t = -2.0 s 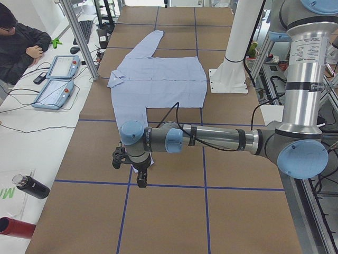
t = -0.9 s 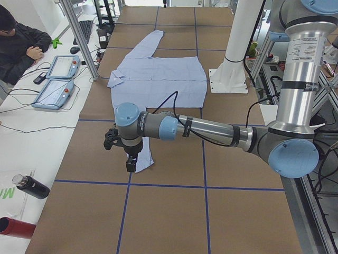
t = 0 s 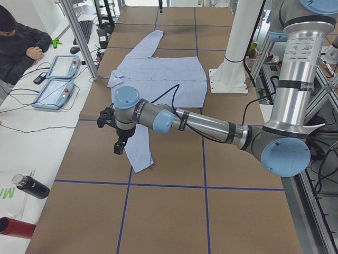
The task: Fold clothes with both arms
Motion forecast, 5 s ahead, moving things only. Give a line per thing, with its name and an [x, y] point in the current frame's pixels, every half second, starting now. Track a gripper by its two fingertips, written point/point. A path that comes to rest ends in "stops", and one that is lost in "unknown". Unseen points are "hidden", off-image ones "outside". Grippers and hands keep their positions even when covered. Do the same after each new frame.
robot's right gripper: [162, 14]/[162, 10] [160, 22]/[159, 18] [161, 27]/[160, 24] [162, 31]/[161, 27] [162, 33]/[162, 29] [163, 34]/[162, 30] [164, 35]/[163, 31] [164, 35]/[163, 32] [163, 35]/[163, 33] [160, 34]/[160, 34] [154, 30]/[154, 30]

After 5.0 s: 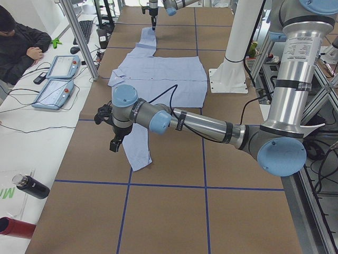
robot's left gripper: [116, 150]/[126, 135] [116, 151]/[126, 136] [116, 151]/[126, 136] [117, 152]/[126, 136] [117, 153]/[126, 138] [117, 154]/[127, 139] [118, 157]/[127, 141] [118, 157]/[127, 141] [118, 157]/[127, 141] [118, 158]/[127, 142] [118, 161]/[127, 145]
robot's right gripper: [154, 31]/[154, 30] [148, 23]/[148, 23] [145, 28]/[144, 28] [141, 38]/[141, 38] [135, 41]/[135, 40] [131, 47]/[131, 46] [135, 55]/[135, 54] [139, 59]/[139, 59] [140, 69]/[139, 69] [143, 81]/[142, 79] [146, 86]/[143, 79]

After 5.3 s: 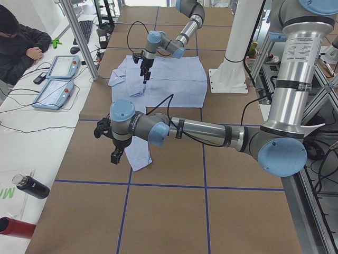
robot's left gripper: [118, 161]/[126, 145] [123, 162]/[128, 146] [140, 165]/[140, 149] [149, 164]/[145, 150] [150, 167]/[146, 154] [148, 168]/[146, 158] [147, 166]/[146, 161] [146, 160]/[146, 160] [144, 145]/[144, 145] [134, 119]/[134, 119] [127, 93]/[127, 93]
robot's right gripper: [145, 84]/[142, 77] [143, 70]/[142, 63] [150, 54]/[149, 48] [152, 42]/[151, 36] [152, 39]/[151, 33] [152, 39]/[151, 33] [152, 39]/[151, 33] [153, 39]/[151, 33] [152, 38]/[151, 32] [151, 36]/[150, 30] [150, 34]/[149, 28]

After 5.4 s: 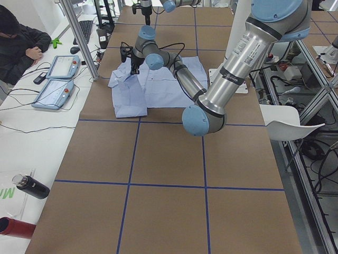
robot's left gripper: [132, 75]/[132, 74] [137, 61]/[137, 61] [142, 55]/[142, 55] [145, 62]/[145, 61] [149, 60]/[149, 60] [157, 61]/[157, 60] [158, 62]/[158, 60] [163, 57]/[167, 48] [163, 61]/[167, 51] [162, 66]/[165, 56] [160, 70]/[164, 61]
robot's right gripper: [150, 33]/[149, 27] [150, 32]/[149, 25] [150, 31]/[150, 25] [150, 32]/[150, 25] [150, 32]/[150, 26] [150, 32]/[150, 26] [150, 32]/[150, 26] [150, 32]/[150, 25] [155, 33]/[155, 28] [168, 38]/[168, 34] [180, 50]/[180, 45]

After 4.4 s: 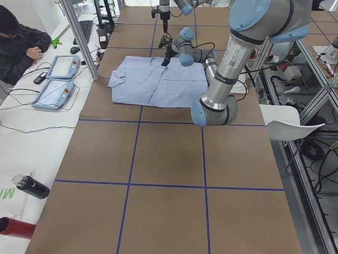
robot's left gripper: [162, 65]/[166, 55] [160, 70]/[164, 60] [160, 72]/[164, 62] [160, 72]/[164, 62] [160, 72]/[164, 62] [160, 72]/[164, 62] [160, 72]/[164, 62] [160, 74]/[164, 64] [161, 86]/[164, 77] [165, 105]/[167, 96] [176, 111]/[177, 101]
robot's right gripper: [166, 37]/[166, 33] [178, 48]/[178, 43] [190, 57]/[189, 51] [197, 60]/[196, 54] [199, 60]/[198, 55] [199, 60]/[198, 56] [199, 59]/[199, 59] [198, 57]/[198, 57] [197, 54]/[197, 54] [193, 51]/[193, 51] [192, 49]/[192, 49]

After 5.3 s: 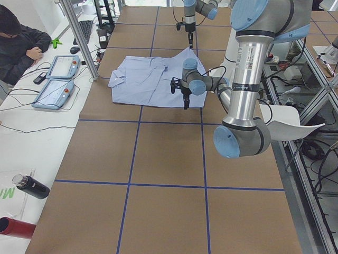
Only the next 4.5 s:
robot's left gripper: [185, 109]/[184, 99] [200, 107]/[197, 98] [204, 108]/[202, 101] [204, 110]/[201, 104] [203, 109]/[202, 104] [202, 108]/[201, 104] [202, 108]/[200, 104] stops

